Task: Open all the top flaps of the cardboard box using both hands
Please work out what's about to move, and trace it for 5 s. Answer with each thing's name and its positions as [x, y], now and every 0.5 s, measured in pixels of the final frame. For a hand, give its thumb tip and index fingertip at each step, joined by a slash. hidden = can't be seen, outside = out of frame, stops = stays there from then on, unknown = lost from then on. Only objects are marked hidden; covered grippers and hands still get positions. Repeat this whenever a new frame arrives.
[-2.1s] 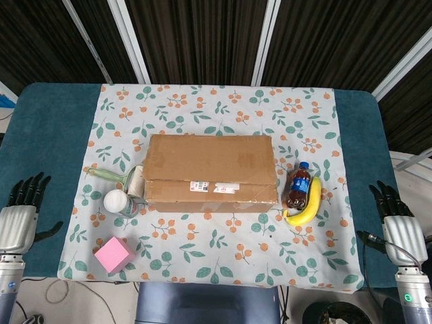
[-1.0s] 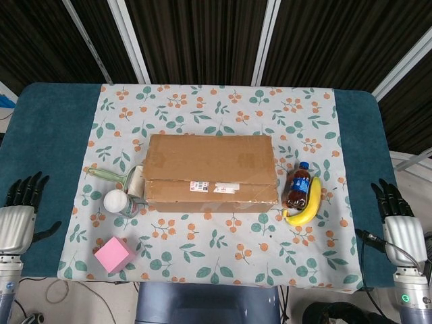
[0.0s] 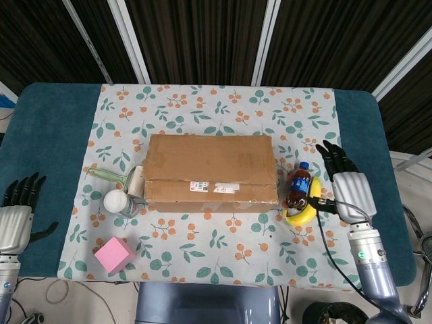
brown cardboard box: [211, 173] [211, 173] [211, 173] [210, 171] [210, 159] [210, 160] [211, 171] stops
left hand: [57, 223]/[45, 177] [58, 222]/[45, 176] [58, 221]/[43, 175] [57, 220]/[42, 174] [56, 220]/[39, 175] [56, 220]/[38, 175] [55, 219]/[37, 175] [58, 219]/[46, 173] [73, 189]/[80, 156] [105, 146]/[123, 117] [146, 141]/[162, 122]
right hand: [308, 199]/[317, 145] [279, 193]/[285, 140] [262, 180]/[264, 128] [261, 147]/[266, 94] [261, 117]/[268, 63] [276, 126]/[283, 71] [305, 153]/[313, 99] [356, 209]/[369, 160] [360, 216]/[375, 169] [359, 216]/[378, 169] [360, 215]/[381, 169]

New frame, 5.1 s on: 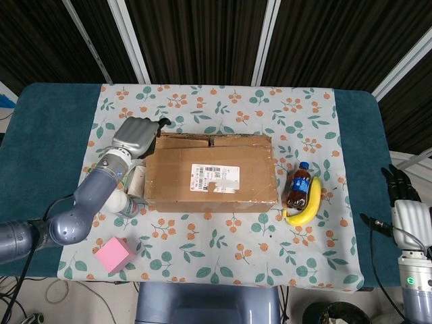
brown cardboard box: [211, 173] [211, 173] [211, 173] [212, 173] [213, 173] [214, 176] [214, 183] [213, 185] [212, 181] stops
left hand: [155, 140]/[169, 123] [164, 143]/[176, 131] [173, 148]/[184, 140] [176, 151]/[191, 142] [184, 162]/[204, 152] [197, 183]/[221, 175] [202, 206]/[225, 200] [195, 214]/[217, 211] [189, 215]/[211, 201] [153, 203]/[166, 164] [76, 195]/[69, 144]
right hand: [360, 215]/[381, 169] [362, 215]/[383, 168] [360, 215]/[382, 169] [359, 215]/[381, 169] [357, 216]/[379, 169] [357, 216]/[378, 170] [356, 216]/[377, 171] [356, 217]/[377, 171] [357, 217]/[379, 171] [355, 213]/[375, 165] [344, 199]/[357, 151]

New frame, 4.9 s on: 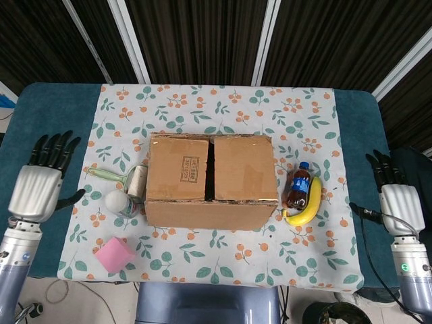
left hand: [84, 191]/[80, 138] [47, 211]/[28, 165] [48, 212]/[27, 168] [50, 212]/[28, 168] [51, 211]/[30, 168] [51, 211]/[30, 167] [52, 211]/[31, 167] [52, 211]/[32, 167] stops
right hand: [350, 204]/[367, 155] [320, 182]/[319, 136] [251, 180]/[230, 134] [225, 188]/[210, 153] [220, 194]/[206, 163] [219, 196]/[205, 165] [221, 196]/[208, 165] [227, 196]/[213, 161] [233, 195]/[219, 155] [240, 192]/[228, 149] [249, 188]/[239, 148]

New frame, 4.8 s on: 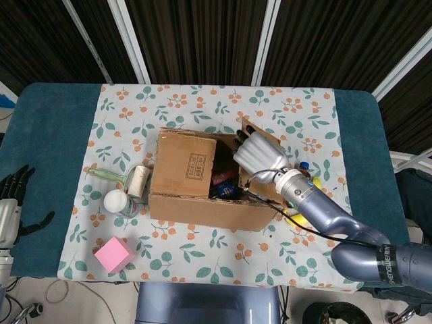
brown cardboard box: [217, 178] [219, 176] [221, 175] [223, 174] [226, 174] [233, 173] stops
left hand: [54, 213]/[34, 169] [55, 213]/[36, 169] [55, 213]/[36, 169] [55, 213]/[36, 169] [55, 213]/[36, 169] [56, 214]/[36, 169] [56, 214]/[37, 169] [56, 213]/[39, 169] [58, 210]/[45, 166] [94, 187]/[105, 147] [158, 166]/[184, 141]
right hand: [246, 188]/[234, 146] [255, 188]/[245, 151] [262, 189]/[250, 152] [272, 181]/[262, 142] [288, 180]/[280, 141] [309, 180]/[301, 141] [321, 190]/[315, 153] [329, 186]/[329, 150] [360, 194]/[368, 145] [368, 204]/[385, 160] [368, 206]/[389, 164]

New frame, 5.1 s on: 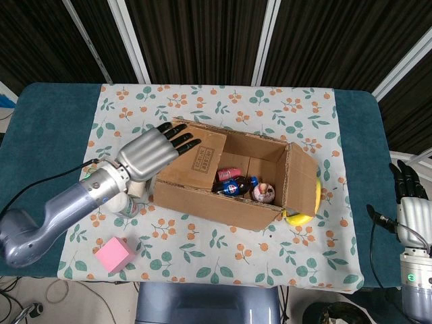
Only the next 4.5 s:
brown cardboard box: [234, 176] [234, 176] [234, 176] [232, 176] [230, 176] [228, 175] [227, 175] [224, 172] [217, 170] [218, 173]
left hand: [172, 162]/[200, 140] [206, 176]/[231, 161] [223, 181]/[245, 171] [219, 178]/[238, 169] [211, 173]/[229, 162] [198, 168]/[215, 156] [178, 164]/[196, 150] [157, 162]/[175, 146] [131, 164]/[148, 148] [104, 164]/[122, 146]

